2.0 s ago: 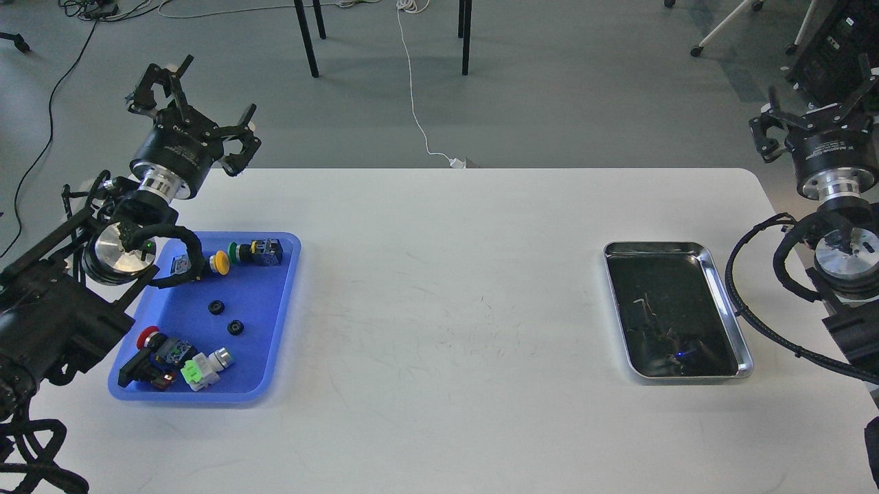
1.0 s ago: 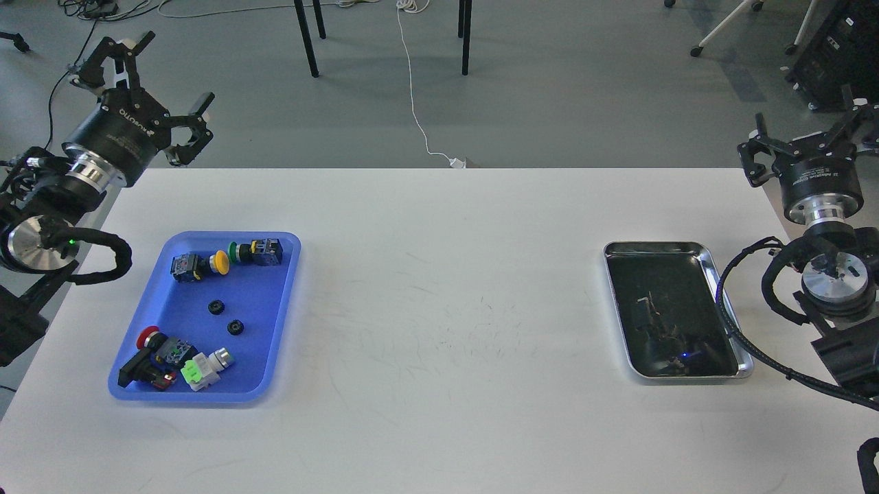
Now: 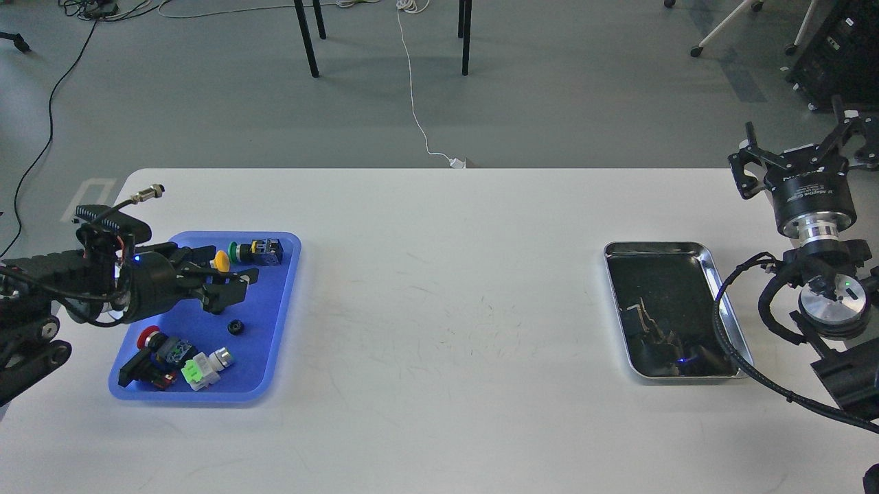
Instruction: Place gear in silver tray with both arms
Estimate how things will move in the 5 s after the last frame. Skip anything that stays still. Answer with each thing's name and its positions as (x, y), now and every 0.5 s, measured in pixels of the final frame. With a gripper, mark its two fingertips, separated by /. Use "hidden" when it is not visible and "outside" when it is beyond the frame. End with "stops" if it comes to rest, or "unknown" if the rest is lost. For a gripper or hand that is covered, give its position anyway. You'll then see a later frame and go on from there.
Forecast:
small black gear: (216, 307) (216, 307) (216, 307) (236, 281) (312, 244) (495, 309) (508, 329) stops
robot's left gripper: (259, 260)/(220, 247) (236, 300)/(208, 285) (226, 307)/(207, 300) (220, 308)/(214, 306) (344, 213)/(338, 209) (524, 296)/(520, 291) (515, 332)/(508, 322) (555, 330)/(525, 297) (427, 88)/(407, 127) (160, 29)/(215, 82) (132, 33)/(195, 79)
robot's right gripper: (831, 97)/(752, 122) (837, 99)/(757, 121) (839, 100)/(758, 122) (842, 99)/(761, 121) (868, 100)/(782, 123) outside/(843, 220) outside/(848, 242) outside/(857, 212) outside/(822, 74) outside/(667, 50) (463, 174)/(504, 172)

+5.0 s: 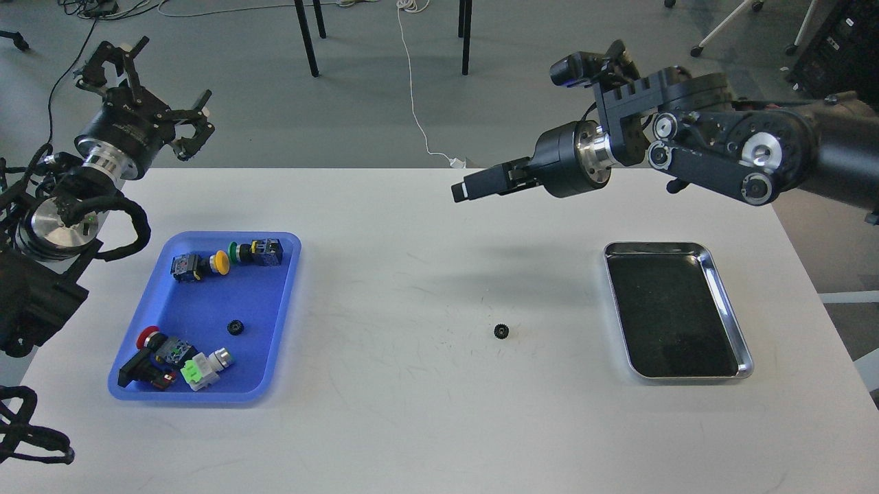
small black gear: (501, 331) (501, 331) hidden hidden hidden (575, 270) (674, 312) (695, 350) stops
robot's left gripper: (131, 32)/(195, 78) (95, 19)/(164, 66) (78, 27)/(148, 74) (76, 34)/(146, 81) (71, 37)/(141, 84) (57, 34)/(129, 81) (66, 36)/(137, 82) (82, 38)/(151, 85) (99, 19)/(166, 72) (292, 63)/(293, 120) (320, 191)/(283, 191)
robot's right gripper: (459, 190)/(502, 184) (446, 311)/(481, 287) (474, 349)/(501, 323) (489, 346)/(509, 324) (497, 333)/(501, 327) (548, 278)/(553, 272) (682, 315)/(689, 310) (692, 355)/(716, 340) (621, 197)/(663, 192) (650, 34)/(645, 88) (792, 59)/(732, 112)

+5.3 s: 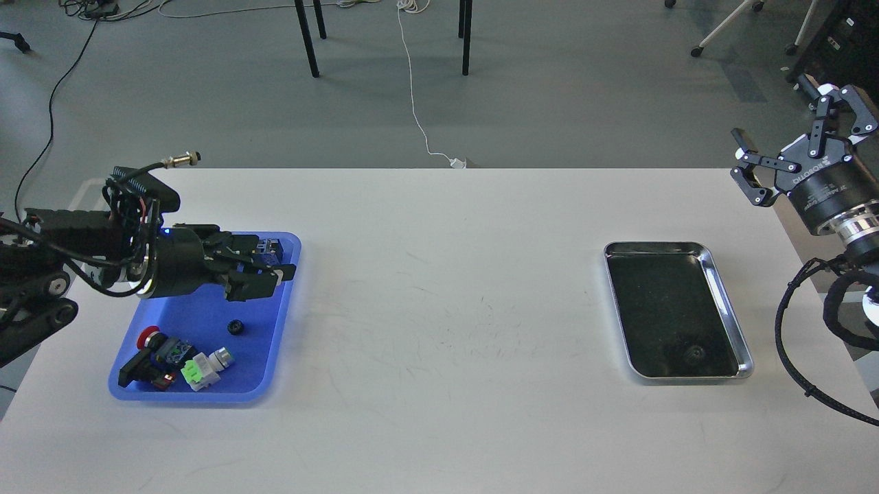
small black gear: (235, 327) (235, 327) (235, 327) (235, 327) (236, 326) (263, 268) (395, 265) (520, 324) (524, 346) stops
robot's left gripper: (295, 269)/(261, 247) (271, 332)/(249, 305) (261, 322)/(240, 300) (253, 328)/(237, 310) (247, 325)/(238, 315) (258, 285)/(253, 279) (427, 224)/(422, 217) (539, 320)/(535, 311) (535, 350)/(528, 335) (548, 361)/(526, 319) (500, 131)/(466, 155)
robot's right gripper: (800, 78)/(737, 128) (793, 78)/(729, 128) (788, 74)/(723, 125) (787, 73)/(723, 124) (788, 71)/(724, 122) (810, 60)/(743, 113) outside/(845, 149) outside/(849, 170) outside/(837, 168) outside/(836, 149) outside/(799, 63)

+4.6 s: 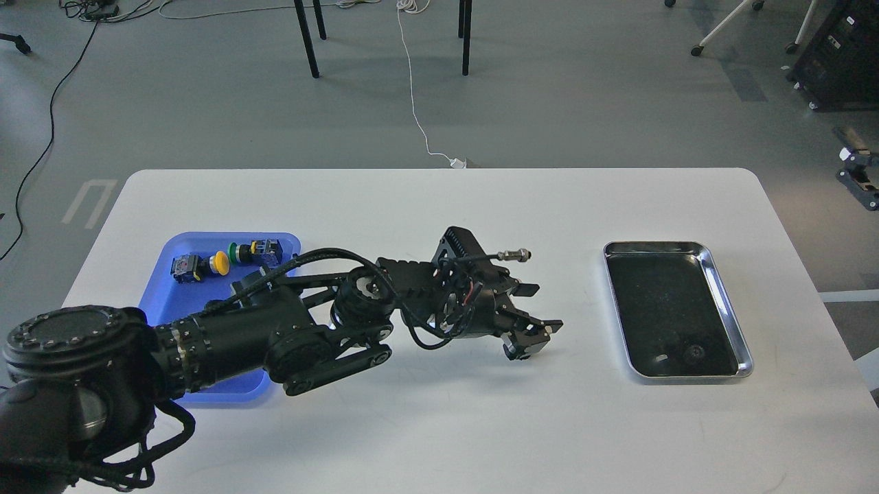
small black gear: (525, 351) (525, 351) (525, 351) (525, 351) (525, 351) (525, 351) (525, 351) (526, 335) (581, 303) (669, 312) (683, 307)
robot's left gripper: (565, 320)/(536, 284) (430, 61)/(418, 111) outside/(247, 19) (131, 3)/(205, 55) outside/(193, 53) outside/(185, 51) (101, 8)/(177, 61) (94, 10)/(170, 62) (95, 9)/(171, 61) (110, 15)/(184, 67) (125, 22)/(196, 73)
robot's right gripper: outside/(840, 119) outside/(737, 67) (477, 136)/(518, 153) (463, 317)/(500, 294) (508, 355)/(531, 333) (518, 354)/(533, 340) (521, 353)/(535, 340) (534, 349)/(539, 344) (556, 299)/(561, 294) (679, 319)/(685, 314) (672, 313)/(699, 294)

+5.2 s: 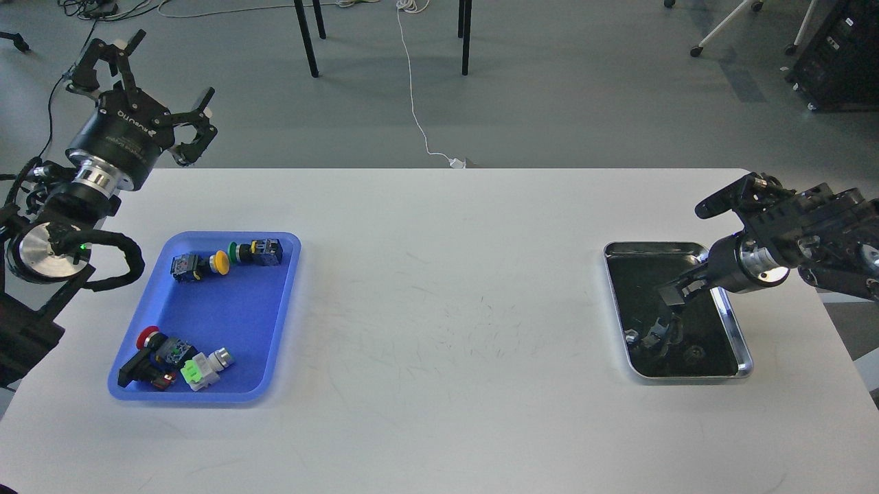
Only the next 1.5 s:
robot's left gripper: (127, 23)/(198, 74) (149, 20)/(218, 70) (200, 28)/(264, 72) (198, 43)/(260, 82)
robot's right gripper: (660, 301)/(696, 279) (596, 56)/(628, 82) outside outside/(711, 18)

